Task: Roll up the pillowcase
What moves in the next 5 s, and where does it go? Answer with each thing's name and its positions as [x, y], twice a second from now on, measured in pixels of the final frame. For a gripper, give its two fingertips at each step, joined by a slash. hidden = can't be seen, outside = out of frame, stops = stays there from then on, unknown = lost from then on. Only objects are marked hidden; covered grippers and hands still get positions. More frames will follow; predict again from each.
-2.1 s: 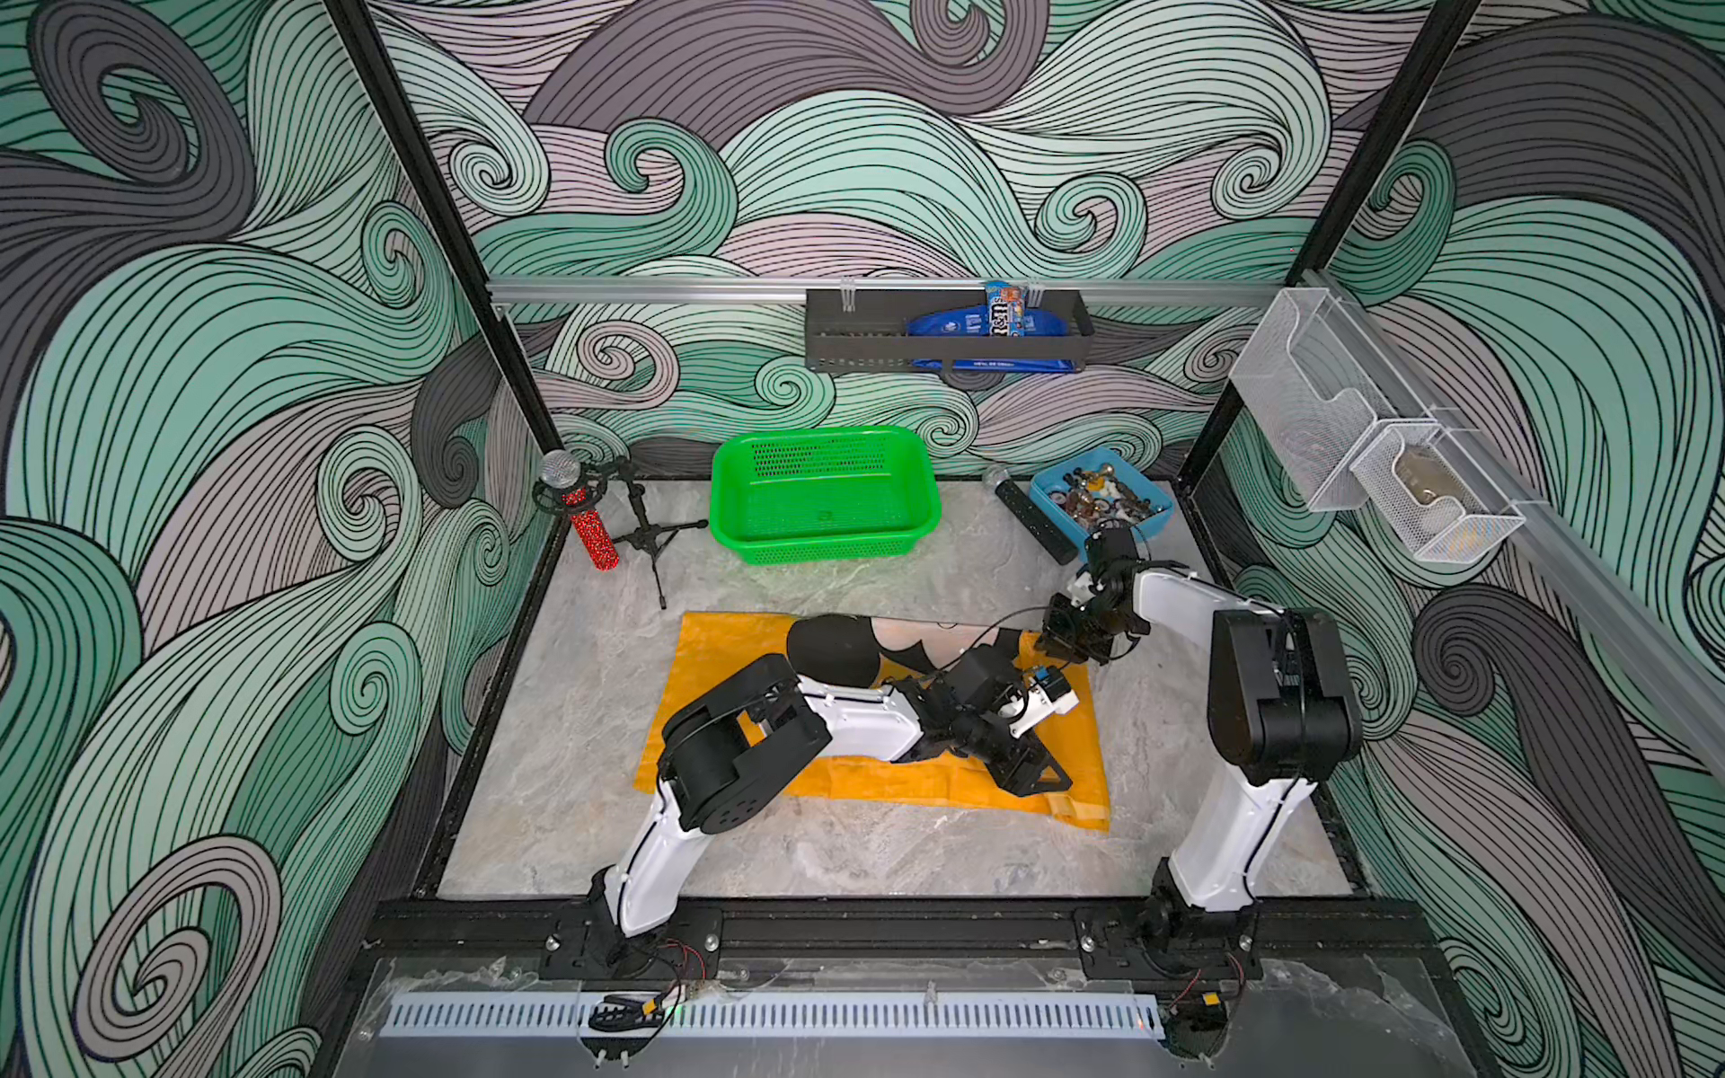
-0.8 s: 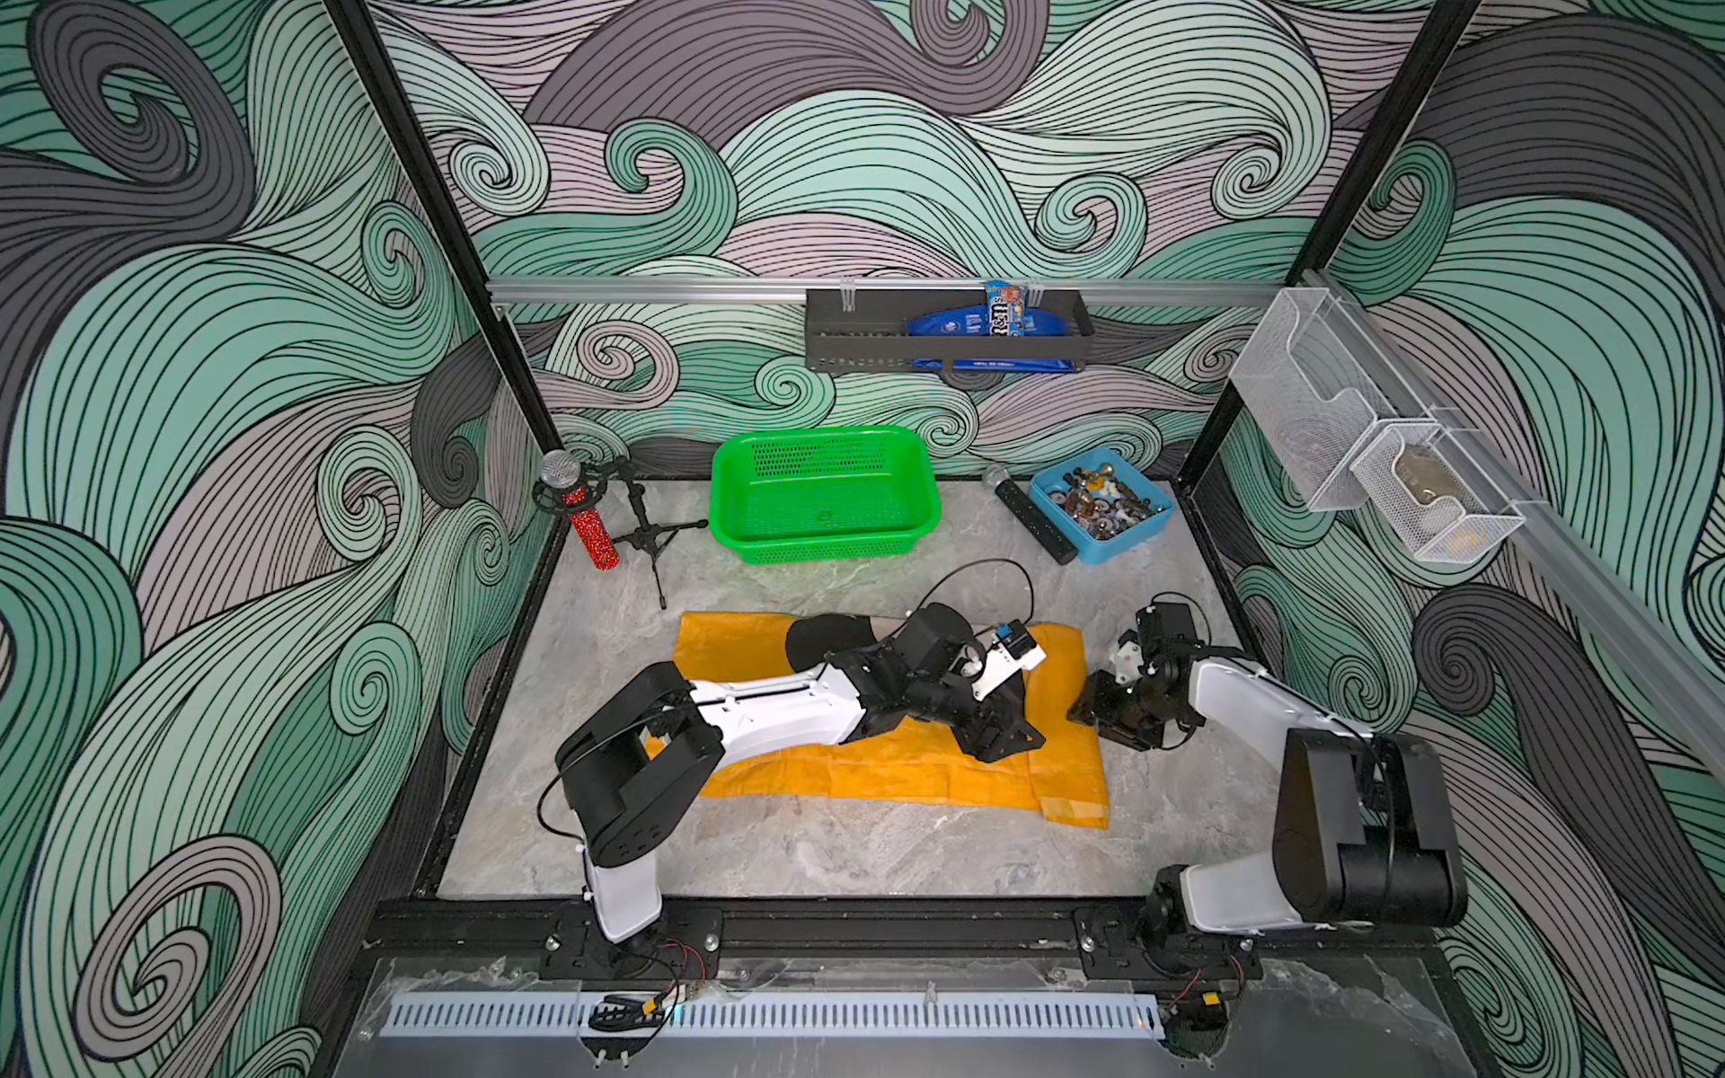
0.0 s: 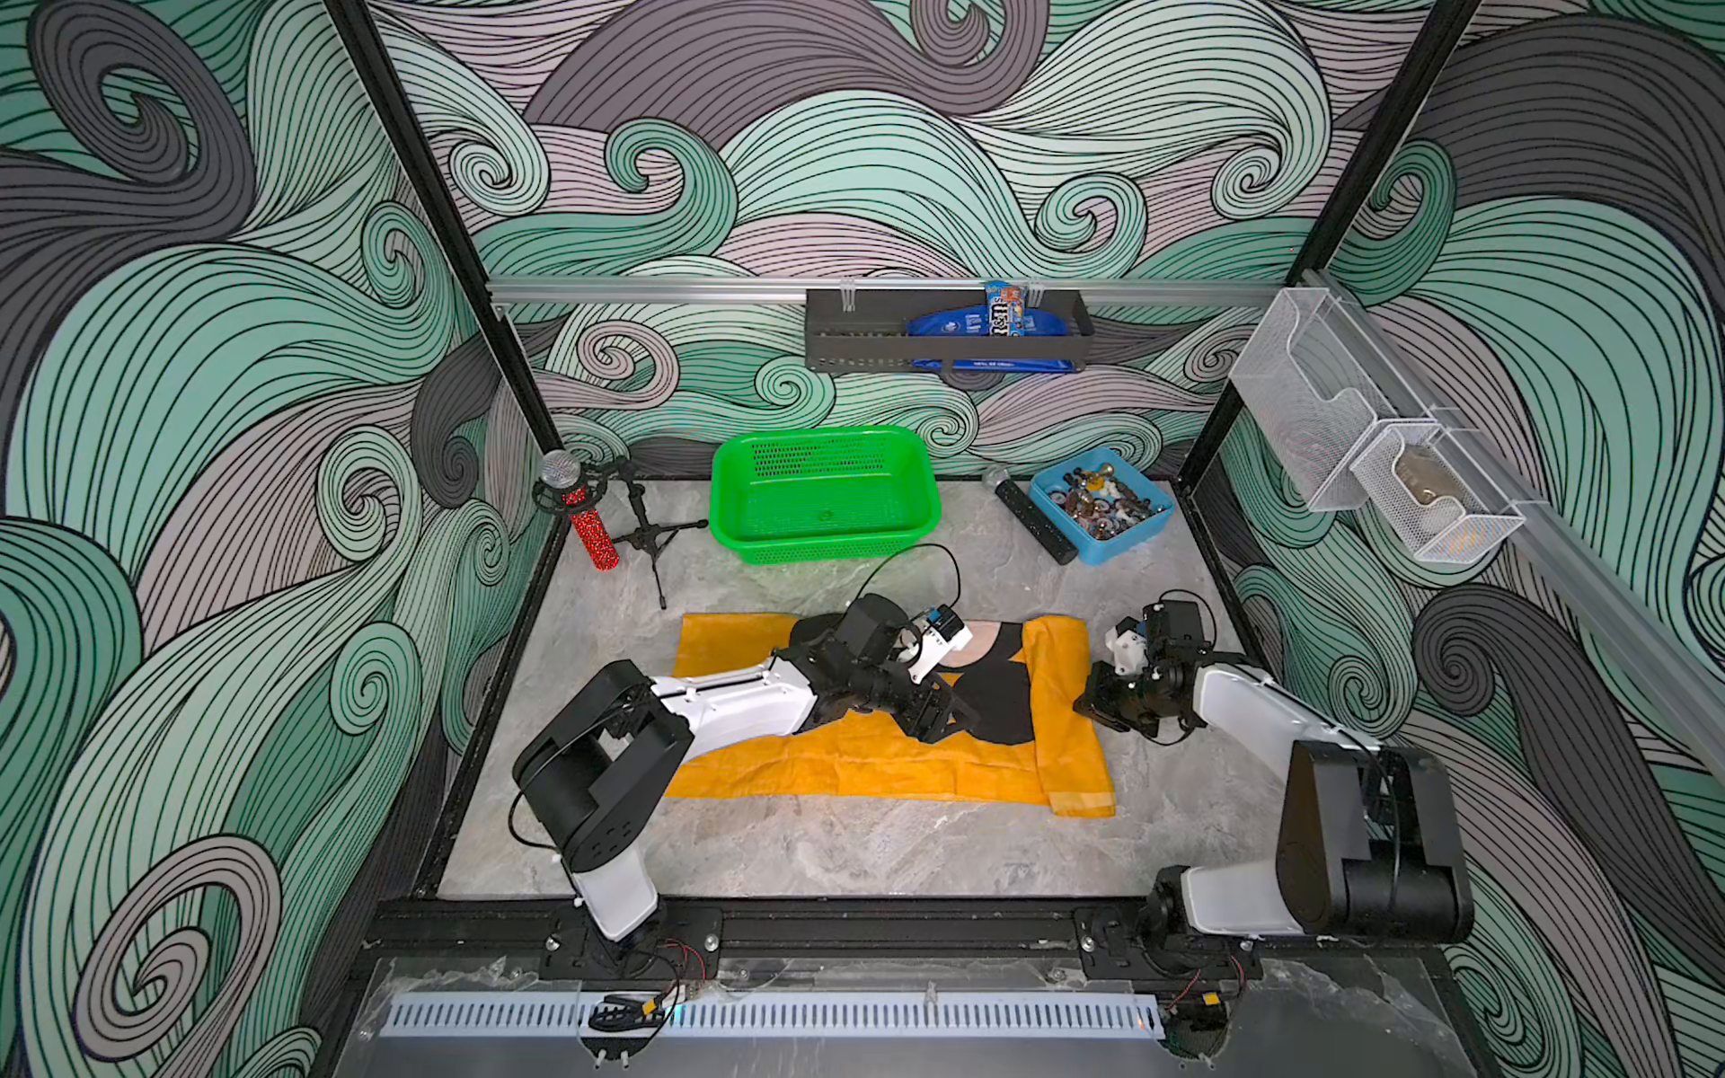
left gripper: [978, 717]/[965, 730] [976, 720]/[962, 733] [973, 720]/[959, 734] [972, 723]/[958, 737] [995, 732]/[981, 746] [1030, 761]/[1017, 774] [1035, 772]/[1021, 786] [1031, 765]/[1017, 778] [996, 735]/[983, 748] [961, 705]/[948, 719] [941, 687]/[927, 701]
right gripper: [1073, 703]/[1083, 714] [1092, 687]/[1102, 698] [1046, 681]/[1057, 692] [1002, 674]/[1013, 686] [1004, 641]/[1018, 654] [1003, 613]/[1016, 625] [1006, 610]/[1019, 622] [1027, 609]/[1040, 623] [1038, 637]/[1050, 649] [1050, 665]/[1061, 676] [1046, 673]/[1057, 684]

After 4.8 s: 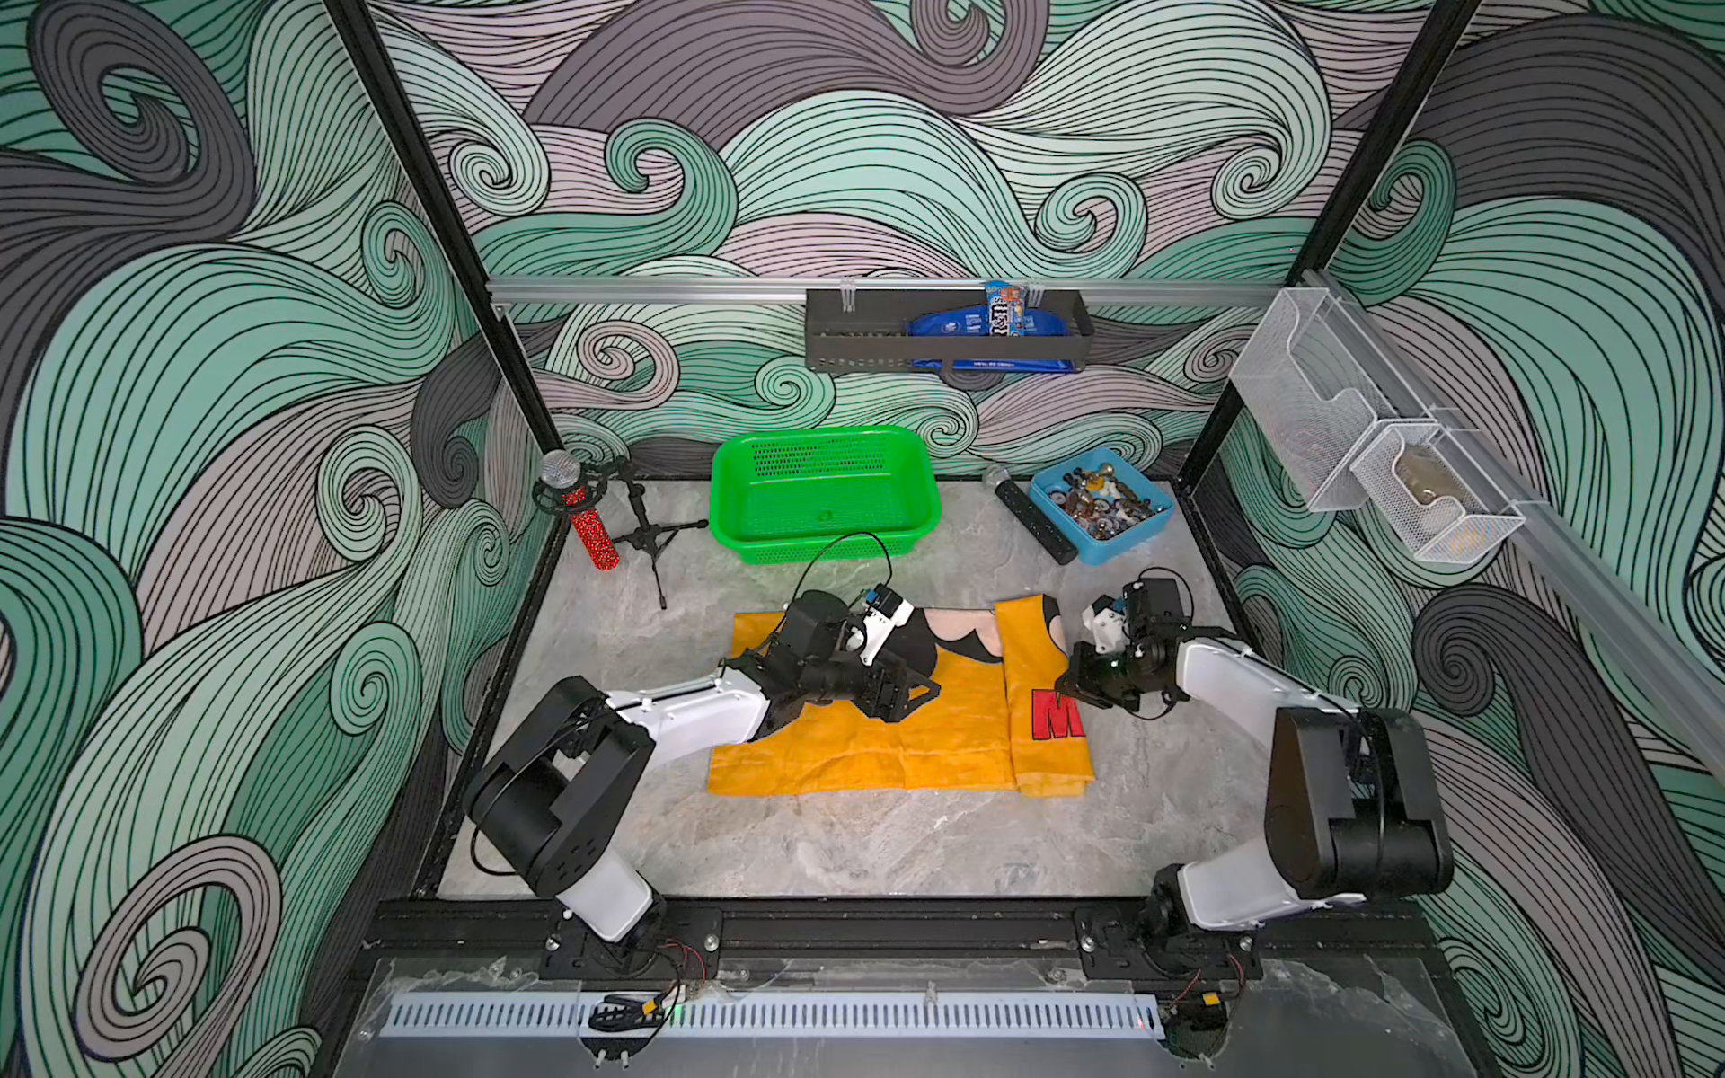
left gripper: [941, 687]/[927, 701] [941, 687]/[927, 701] [945, 699]/[932, 713] [972, 714]/[958, 728] [1018, 765]/[1005, 776] [1013, 785]/[1000, 798] [1008, 772]/[994, 783] [980, 715]/[967, 728] [956, 699]/[942, 713] [942, 691]/[929, 705] [941, 701]/[927, 713]
right gripper: [1057, 682]/[1067, 693] [1030, 660]/[1040, 671] [1010, 636]/[1022, 647] [997, 606]/[1011, 619] [974, 604]/[987, 616] [976, 609]/[990, 619] [1014, 642]/[1030, 658] [1006, 689]/[1021, 705] [1027, 683]/[1040, 696] [1035, 672]/[1046, 683] [996, 660]/[1007, 672]

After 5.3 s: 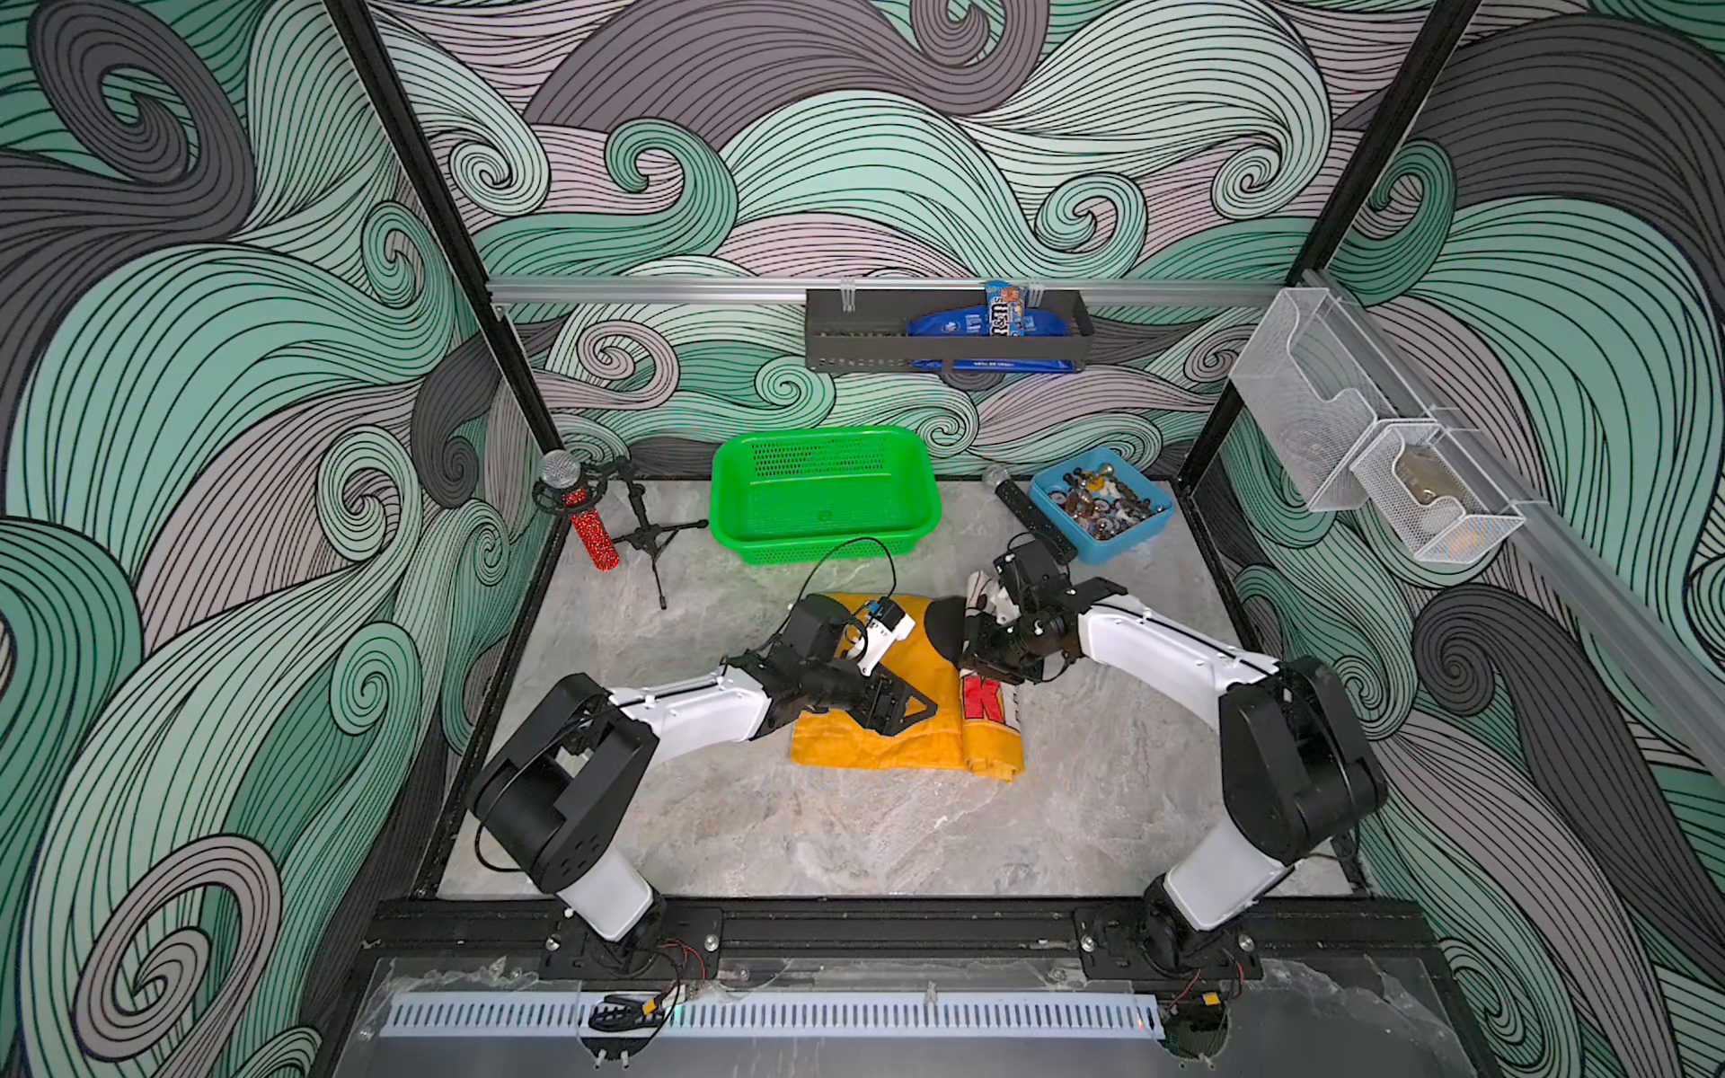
left gripper: [938, 709]/[924, 720] [984, 729]/[970, 742] [1013, 758]/[1000, 770] [1003, 769]/[989, 780] [992, 725]/[978, 738] [968, 682]/[955, 695] [950, 675]/[937, 688] [946, 681]/[933, 694] stops
right gripper: [962, 655]/[973, 668] [955, 620]/[968, 633] [951, 592]/[965, 604] [950, 591]/[963, 602] [984, 631]/[1001, 646] [993, 674]/[1012, 692] [986, 687]/[1003, 701] [1001, 681]/[1014, 692] [1003, 657]/[1014, 667] [939, 628]/[952, 639] [914, 605]/[927, 617]

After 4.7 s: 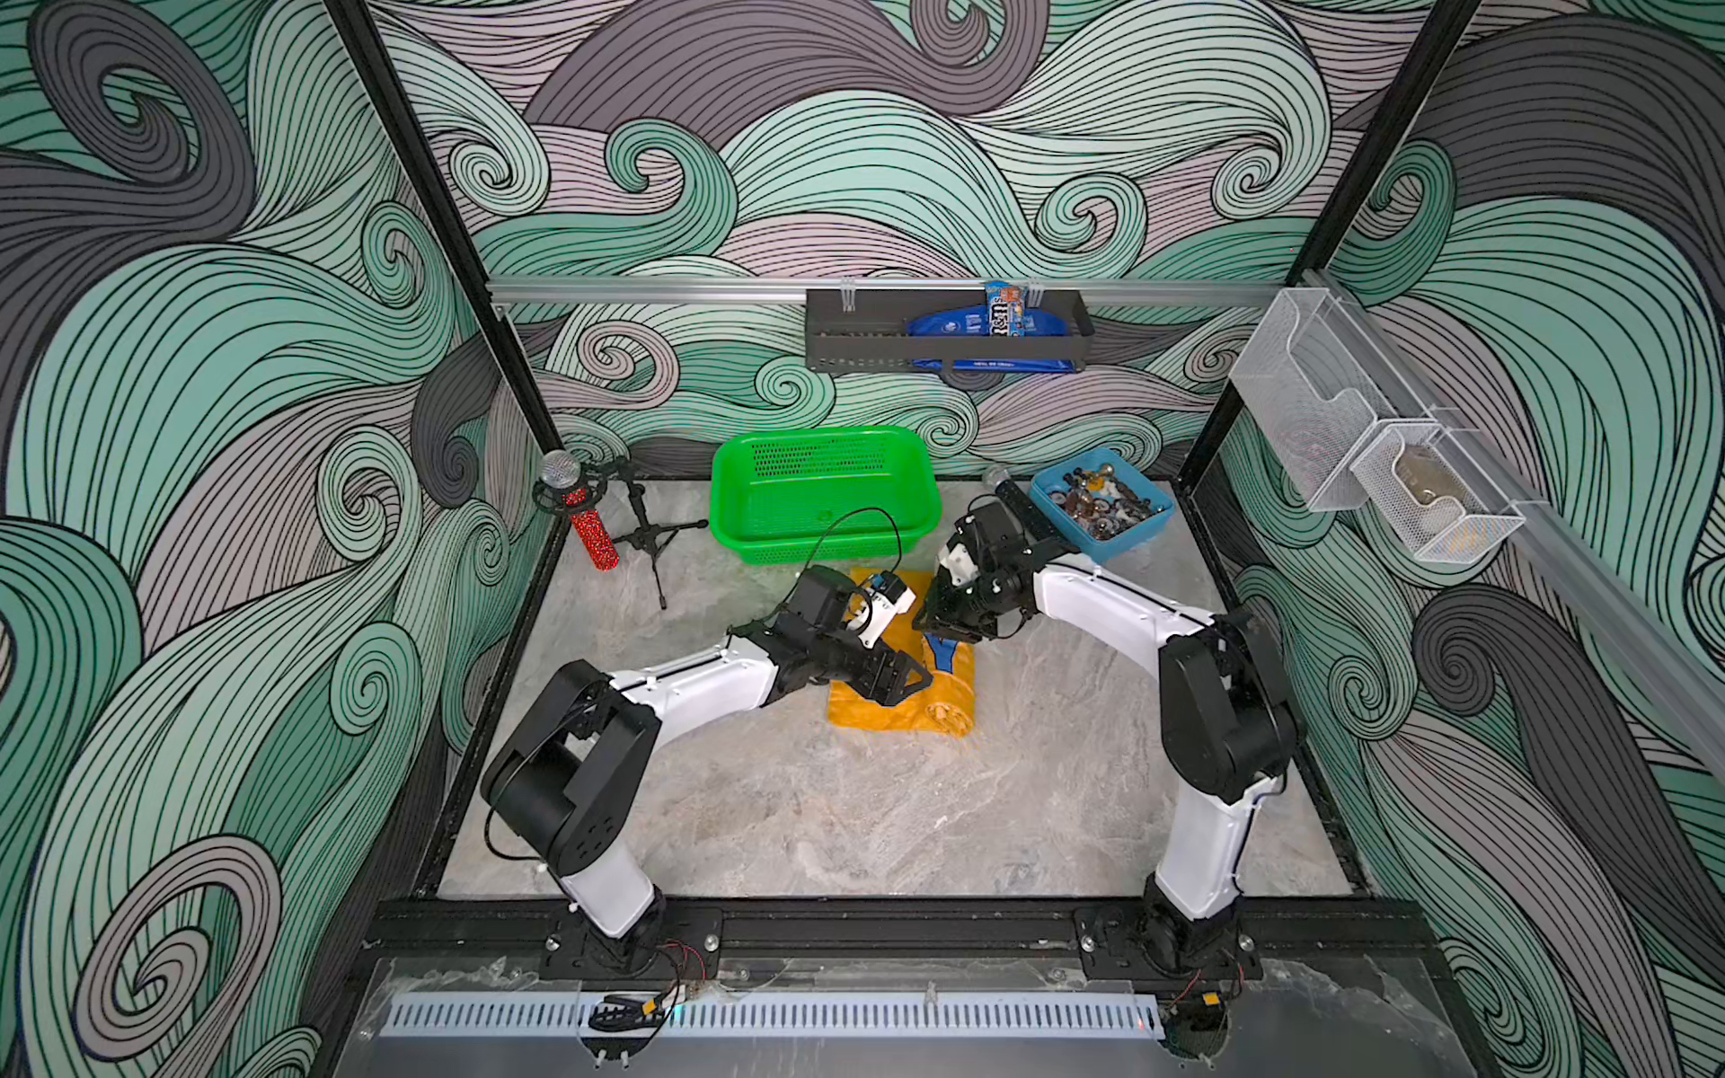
orange cartoon pillowcase: [903, 652] [900, 652] [900, 652] [897, 651] [895, 649] [895, 649] [895, 649] [929, 653] [972, 658] [1008, 663] [1000, 661]
left gripper: [933, 676]/[919, 690] [933, 687]/[919, 701] [962, 706]/[949, 720] [954, 708]/[940, 721] [948, 696]/[935, 710] [938, 636]/[922, 655] [922, 639]/[906, 660] [922, 639]/[906, 659] [926, 647]/[910, 665] [952, 679]/[936, 694] [980, 708]/[964, 722]
right gripper: [914, 623]/[927, 633] [914, 593]/[927, 606] [933, 555]/[946, 569] [930, 558]/[943, 572] [933, 568]/[947, 582] [949, 652]/[973, 674] [924, 655]/[957, 676] [960, 660]/[980, 675] [1002, 665]/[1015, 676] [1029, 664]/[1043, 676] [1008, 651]/[1022, 664]

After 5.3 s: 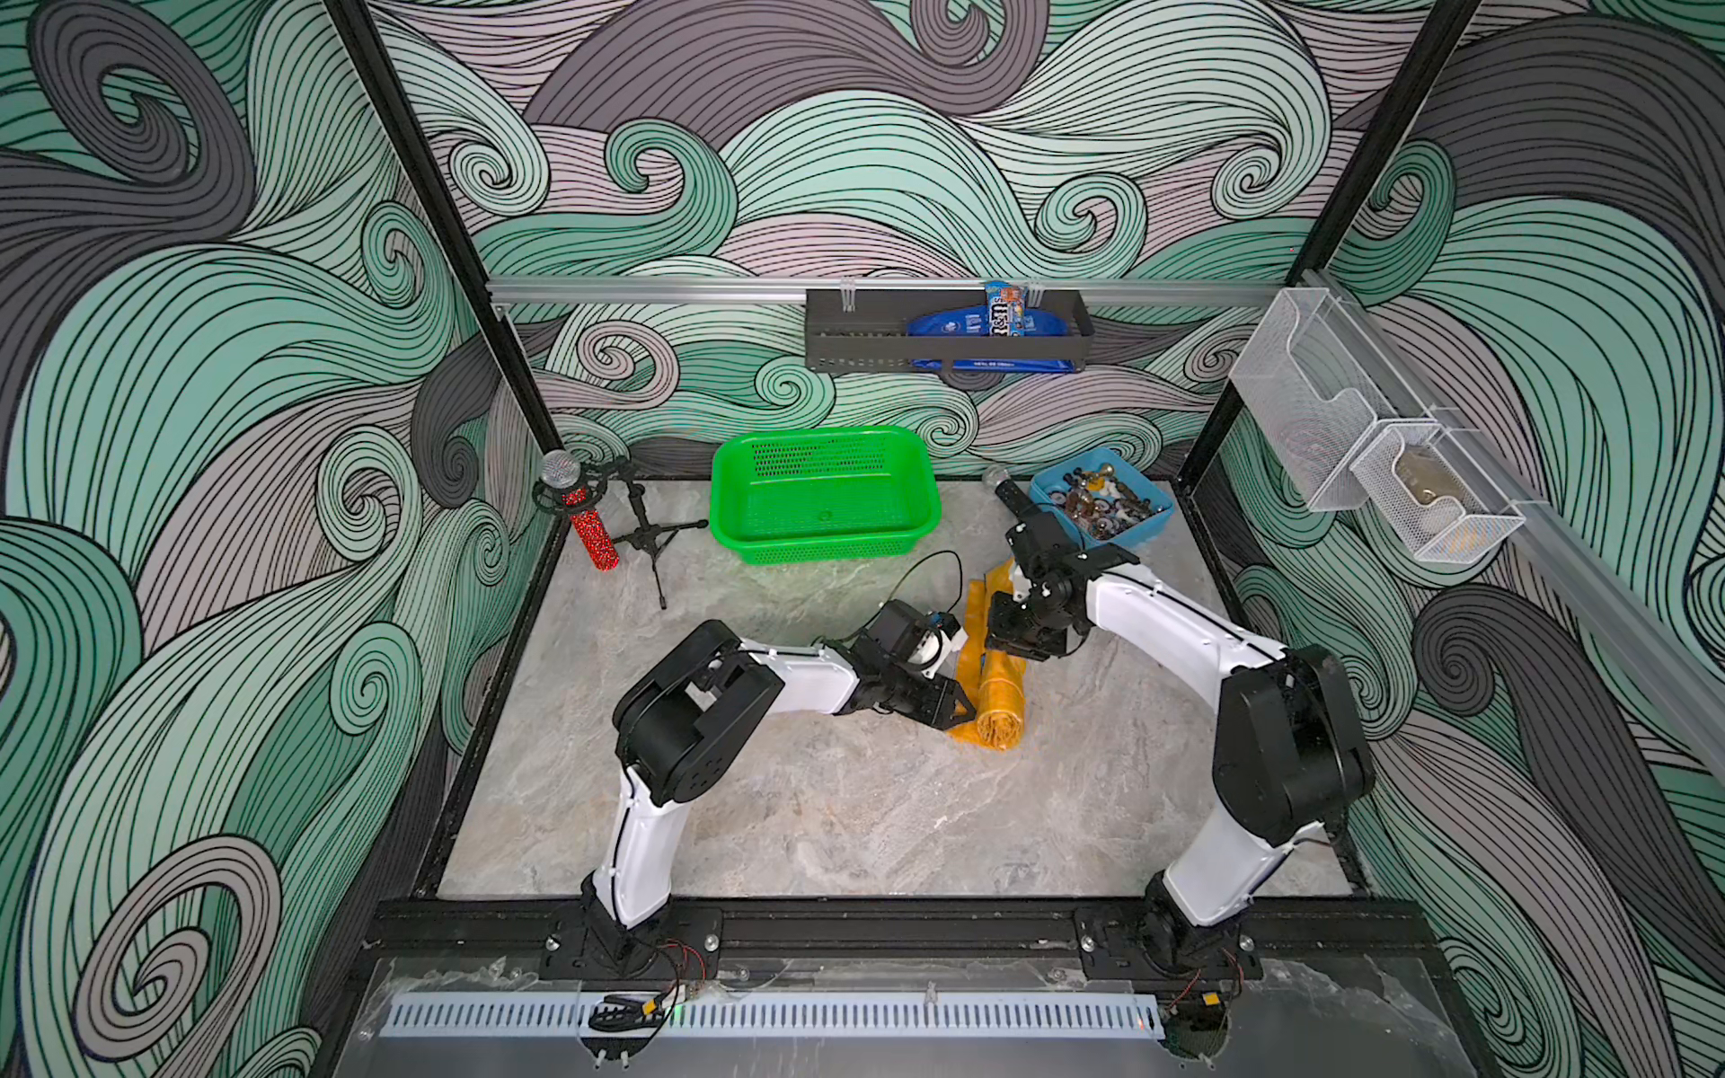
orange cartoon pillowcase: [989, 658] [981, 649] [975, 644] [973, 643] [975, 645] [943, 681] [934, 700] [936, 702] [917, 695] [898, 688] [887, 686]
left gripper: [978, 711]/[962, 725] [973, 700]/[957, 715] [974, 695]/[957, 710] [976, 700]/[960, 714] [968, 705]/[951, 719] [920, 683]/[902, 700] [889, 720]/[871, 738] [881, 749]/[862, 768] [869, 709]/[852, 728] [858, 678]/[841, 703] [861, 685]/[840, 724]
right gripper: [984, 641]/[997, 652] [967, 631]/[980, 642] [958, 607]/[972, 620] [962, 578]/[977, 593] [976, 582]/[991, 596] [986, 637]/[1006, 668] [992, 645]/[1022, 692] [982, 648]/[1017, 685] [957, 680]/[984, 702] [940, 697]/[961, 714] [927, 674]/[947, 690]

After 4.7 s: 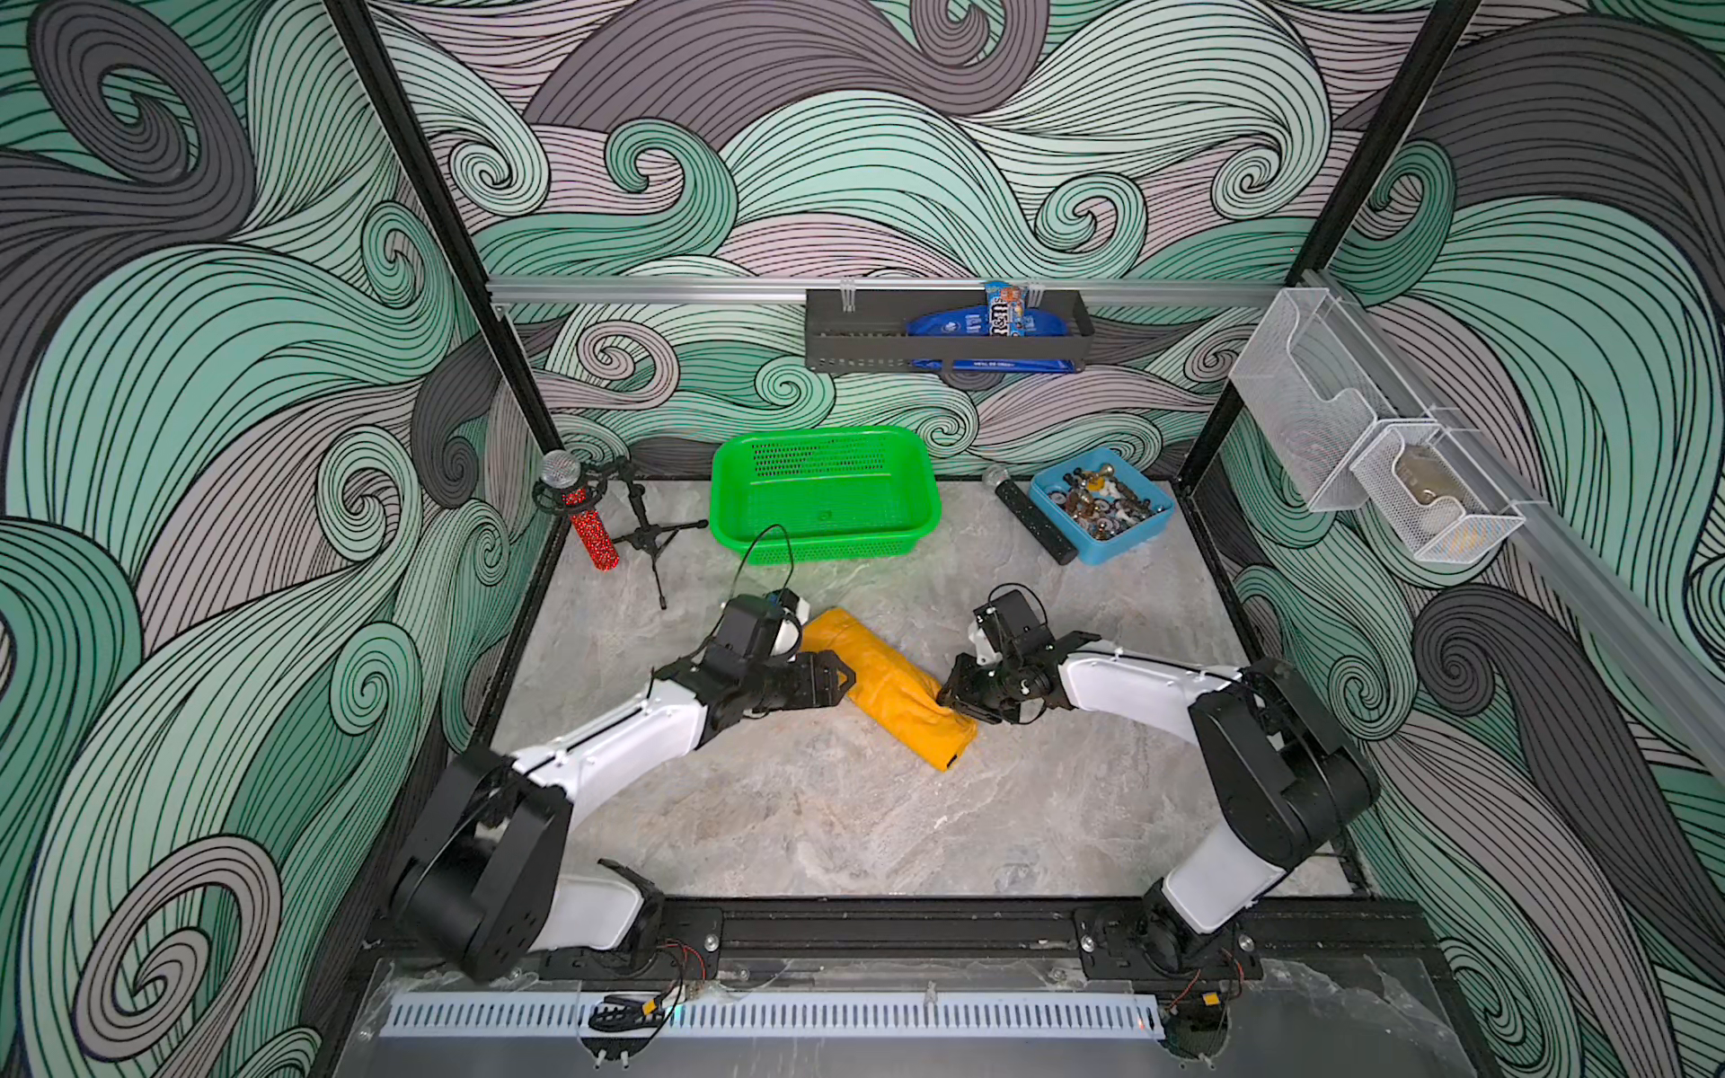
orange cartoon pillowcase: [892, 687] [884, 685] [884, 685] [886, 685] [886, 683] [881, 654] [875, 584] [868, 515] [830, 464] [835, 456] [838, 483]
left gripper: [854, 674]/[838, 703] [865, 693]/[841, 738] [871, 687]/[849, 733] [879, 674]/[856, 721] [882, 668]/[858, 714] [876, 642]/[851, 687] [868, 569]/[842, 618] [860, 496]/[833, 550] [822, 447]/[814, 499] [832, 440]/[827, 483] [835, 462]/[827, 505]
right gripper: [935, 698]/[957, 714] [922, 658]/[941, 674] [898, 649]/[914, 663] [892, 660]/[909, 673] [888, 666]/[905, 679] [909, 645]/[925, 661] [965, 593]/[980, 615] [1022, 542]/[1035, 569] [1070, 531]/[1083, 563] stops

